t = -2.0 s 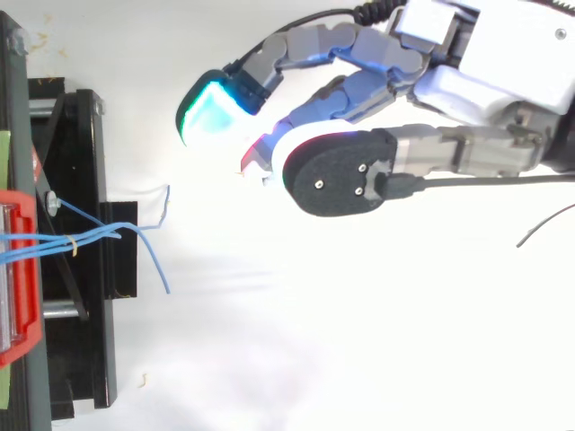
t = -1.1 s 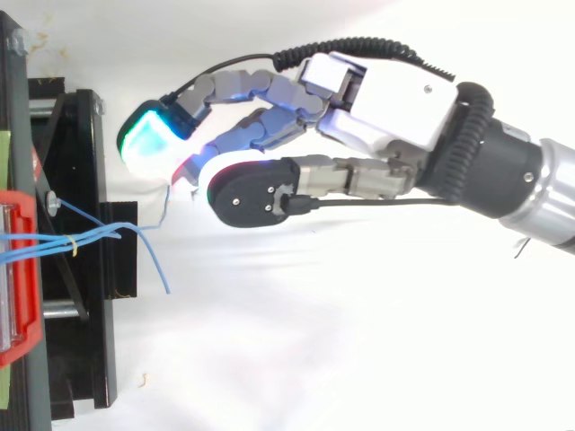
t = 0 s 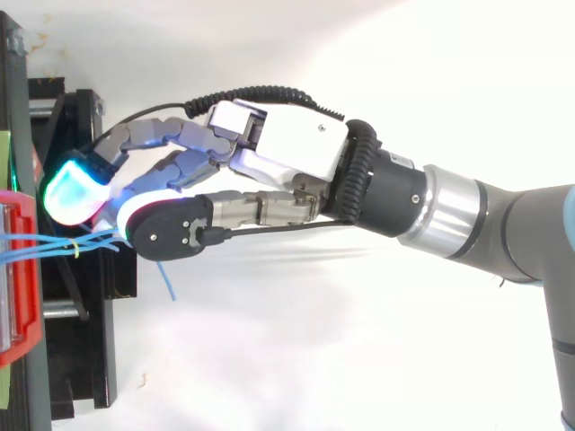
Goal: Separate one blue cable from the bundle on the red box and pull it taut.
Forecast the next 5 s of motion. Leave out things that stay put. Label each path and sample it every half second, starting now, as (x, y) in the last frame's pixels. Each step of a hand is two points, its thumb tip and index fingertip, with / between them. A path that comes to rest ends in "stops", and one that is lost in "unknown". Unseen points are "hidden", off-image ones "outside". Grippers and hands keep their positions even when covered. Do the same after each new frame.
long blue cable: (101, 241) (97, 252) (108, 259) (125, 265) (142, 271) (117, 293) (119, 298) (117, 296) (119, 305) (122, 296) (118, 294)
blue cable with hooked end: (74, 239) (75, 245) (79, 252) (85, 260) (92, 268) (90, 294) (93, 295) (99, 297) (104, 302) (104, 295) (104, 292)
blue cable with kinked end: (99, 241) (99, 249) (110, 253) (111, 265) (111, 277) (122, 304) (120, 312) (122, 309) (128, 327) (128, 318) (126, 315)
small yellow band: (75, 248) (75, 251) (81, 255) (77, 259) (73, 263) (66, 293) (68, 296) (74, 295) (79, 304) (85, 298) (89, 297)
robot hand with glowing fingertips: (120, 224)/(63, 219) (109, 253)/(68, 248) (99, 284)/(70, 268) (106, 297)/(80, 278) (113, 311)/(90, 288) (115, 321)/(92, 315) (121, 329)/(95, 317) (116, 323)/(106, 320) (126, 339)/(108, 327) (137, 343)/(113, 318) (128, 328)/(118, 317)

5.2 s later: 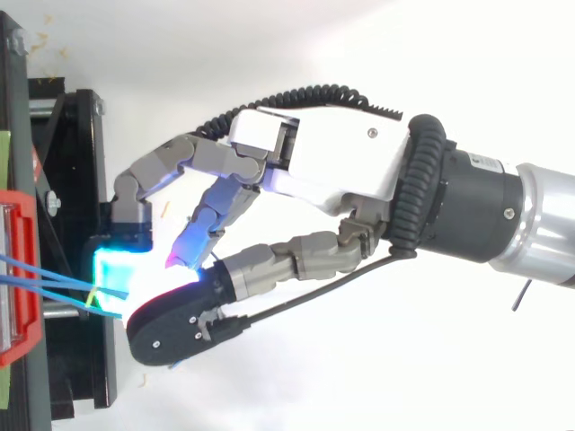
long blue cable: (117, 294) (117, 293) (118, 293) (121, 295) (125, 298) (122, 299) (121, 299) (122, 301) (122, 303) (123, 305) (124, 308)
blue cable with hooked end: (104, 291) (104, 291) (103, 290) (107, 292) (109, 297) (108, 295) (108, 296) (110, 297) (111, 299) (111, 301) (110, 304)
blue cable with kinked end: (126, 314) (126, 314) (127, 314) (133, 317) (140, 325) (141, 327) (144, 327) (142, 329) (143, 330) (144, 333) (142, 337)
small yellow band: (91, 297) (90, 297) (90, 296) (94, 297) (93, 301) (101, 300) (101, 302) (102, 305) (100, 306) stops
robot hand with glowing fingertips: (125, 321)/(120, 316) (125, 320)/(119, 315) (126, 318)/(119, 314) (138, 337)/(123, 315) (150, 346)/(122, 320) (137, 330)/(127, 323) (137, 330)/(129, 323) (141, 335)/(131, 324) (142, 337)/(129, 325) (143, 340)/(128, 327) (146, 346)/(128, 331)

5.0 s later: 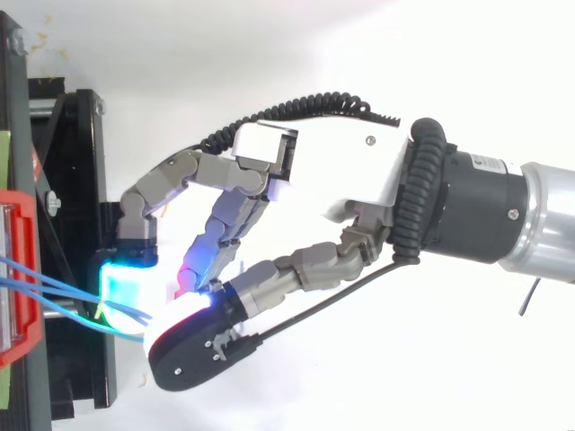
long blue cable: (124, 308) (123, 307) (126, 300) (131, 300) (123, 303) (105, 311) (109, 289) (115, 272) (115, 255) (113, 222) (113, 214)
blue cable with hooked end: (110, 304) (109, 305) (113, 300) (124, 299) (117, 305) (96, 329) (90, 340) (91, 339) (92, 310) (83, 247) (69, 221)
blue cable with kinked end: (142, 337) (146, 332) (109, 291) (61, 251) (79, 269) (86, 258) (83, 261) (85, 263) (78, 266) (67, 270) (70, 264)
small yellow band: (100, 309) (94, 309) (94, 302) (95, 297) (84, 297) (68, 316) (67, 325) (70, 325) (80, 305) (93, 255) (87, 225)
robot hand with glowing fingertips: (146, 346)/(128, 331) (146, 339)/(123, 328) (162, 329)/(136, 316) (190, 331)/(166, 311) (173, 328)/(157, 318) (128, 329)/(110, 335) (114, 319)/(102, 343) (119, 321)/(107, 344) (127, 293)/(121, 314) (132, 241)/(138, 264) (128, 242)/(134, 255)

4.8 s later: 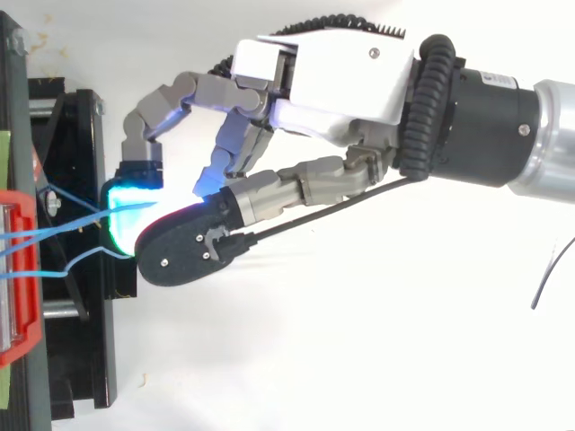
long blue cable: (115, 211) (111, 219) (113, 228) (123, 230) (133, 230) (142, 230) (144, 231) (147, 236) (152, 247) (157, 257) (160, 260)
small yellow band: (90, 224) (85, 223) (86, 209) (87, 212) stops
robot hand with glowing fingertips: (135, 250)/(135, 255) (125, 240)/(133, 254) (133, 250)/(132, 254) (117, 226)/(137, 254) (122, 233)/(137, 252) (128, 239)/(137, 250) (128, 241)/(131, 250) (136, 244)/(139, 258) (145, 254)/(152, 270) (154, 264)/(164, 281) (158, 269)/(168, 284)

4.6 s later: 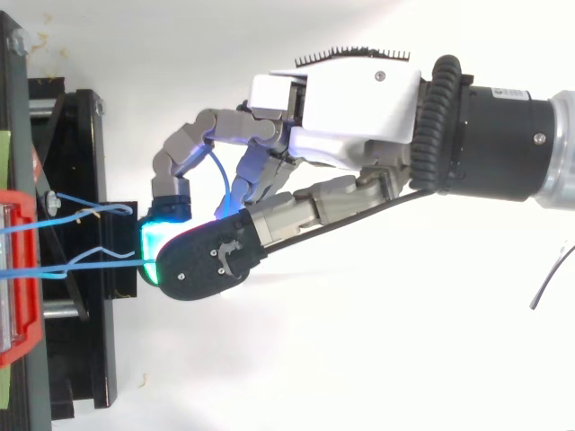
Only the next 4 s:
long blue cable: (158, 260) (160, 260) (162, 261) (160, 263) (166, 265) (165, 270) (163, 276) (167, 268) (167, 269)
blue cable with hooked end: (74, 213) (73, 212) (72, 212) (73, 211) (74, 208) (73, 202) (72, 196) (70, 199) (64, 191)
blue cable with kinked end: (72, 264) (73, 263) (74, 262) (72, 264) (80, 270) (88, 280) (94, 289) (106, 274) (107, 275)
small yellow band: (87, 214) (87, 214) (87, 214) (87, 214) (86, 207) (83, 199) (78, 192) (81, 198) (69, 187)
robot hand with glowing fingertips: (155, 266)/(166, 284) (159, 269)/(168, 284) (162, 273)/(170, 284) (162, 276)/(165, 284) (183, 270)/(182, 280) (190, 272)/(186, 282) (192, 277)/(185, 285) (222, 268)/(214, 278) (224, 268)/(213, 278)

